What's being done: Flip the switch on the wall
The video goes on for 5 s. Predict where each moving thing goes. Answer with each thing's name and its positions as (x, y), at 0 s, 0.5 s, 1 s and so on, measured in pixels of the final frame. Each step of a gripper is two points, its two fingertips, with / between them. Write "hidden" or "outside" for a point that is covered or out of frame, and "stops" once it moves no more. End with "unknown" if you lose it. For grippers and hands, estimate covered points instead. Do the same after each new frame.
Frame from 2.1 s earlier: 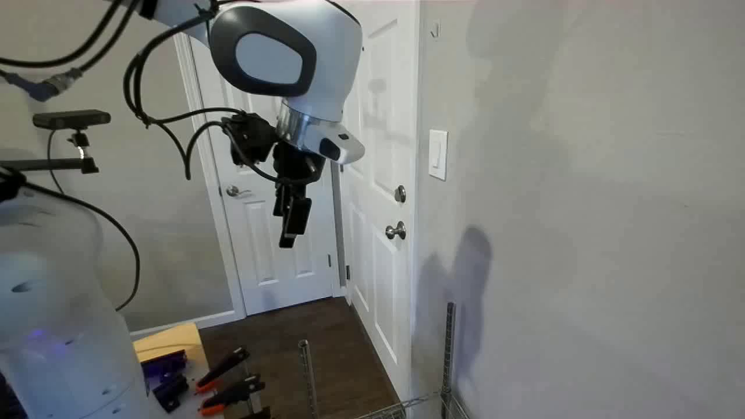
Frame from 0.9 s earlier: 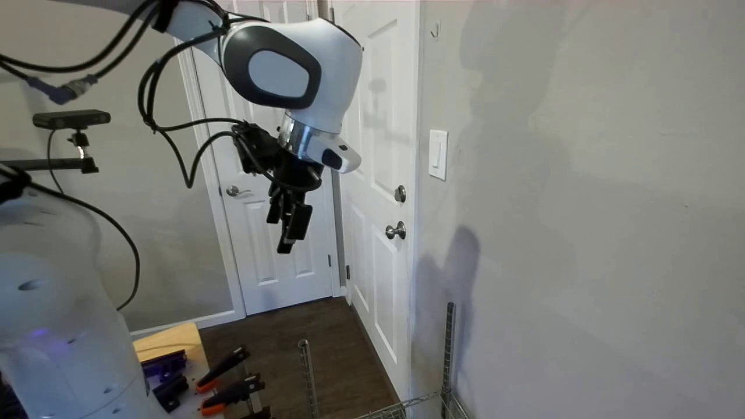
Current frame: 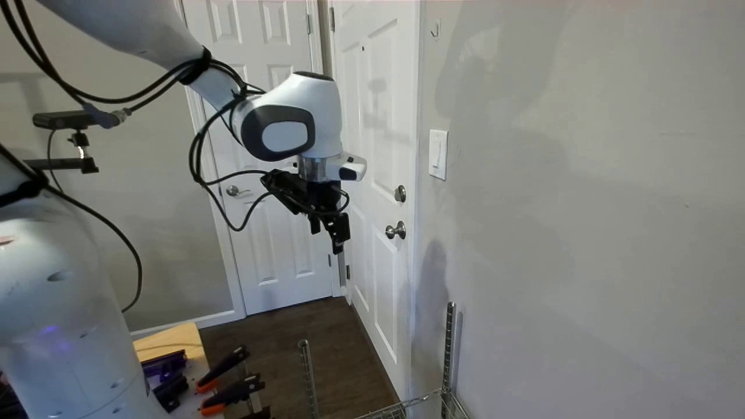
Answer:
gripper: (336, 253)/(316, 235) (354, 240)/(335, 222) (355, 240)/(336, 222) (374, 227)/(355, 211) (384, 196)/(368, 179) (421, 158)/(404, 140) (433, 162)/(416, 144) (439, 168)/(422, 150) (432, 183)/(416, 165) (440, 173)/(424, 156) (428, 182)/(416, 166)

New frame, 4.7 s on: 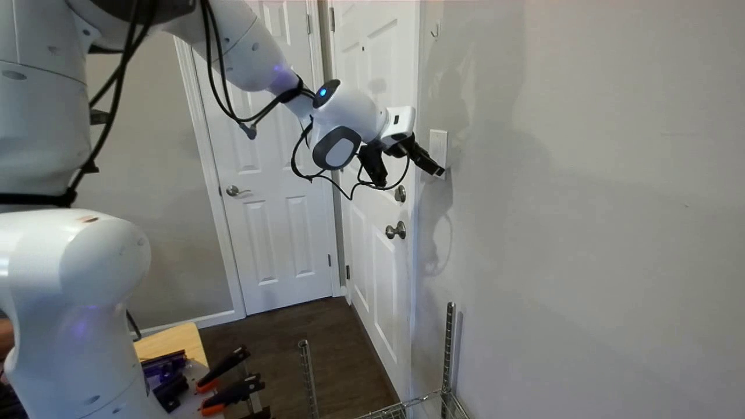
gripper: (441, 172)/(426, 156) (422, 186)/(412, 168) (425, 174)/(417, 154) (425, 174)/(417, 154) (441, 175)/(432, 156) (447, 180)/(438, 162) (446, 185)/(437, 167) (438, 187)/(429, 169) (439, 186)/(430, 169) (443, 181)/(434, 164) (447, 182)/(440, 166)

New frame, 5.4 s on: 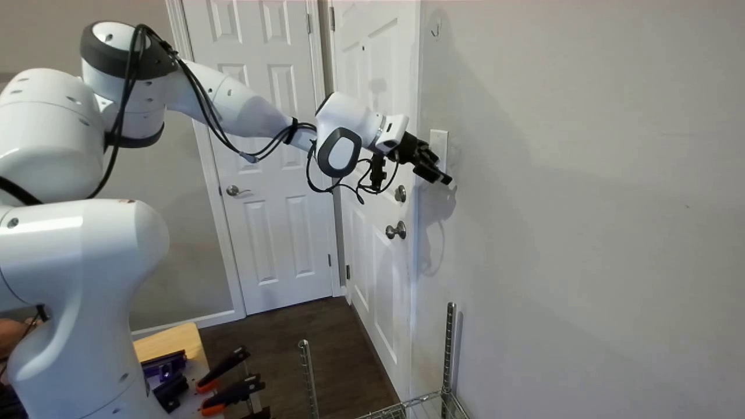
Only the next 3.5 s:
gripper: (450, 181)/(444, 164) (437, 189)/(434, 171) (426, 190)/(423, 173) (427, 188)/(423, 171) (426, 185)/(421, 168) (437, 181)/(432, 164) (443, 182)/(438, 164) (428, 188)/(426, 170)

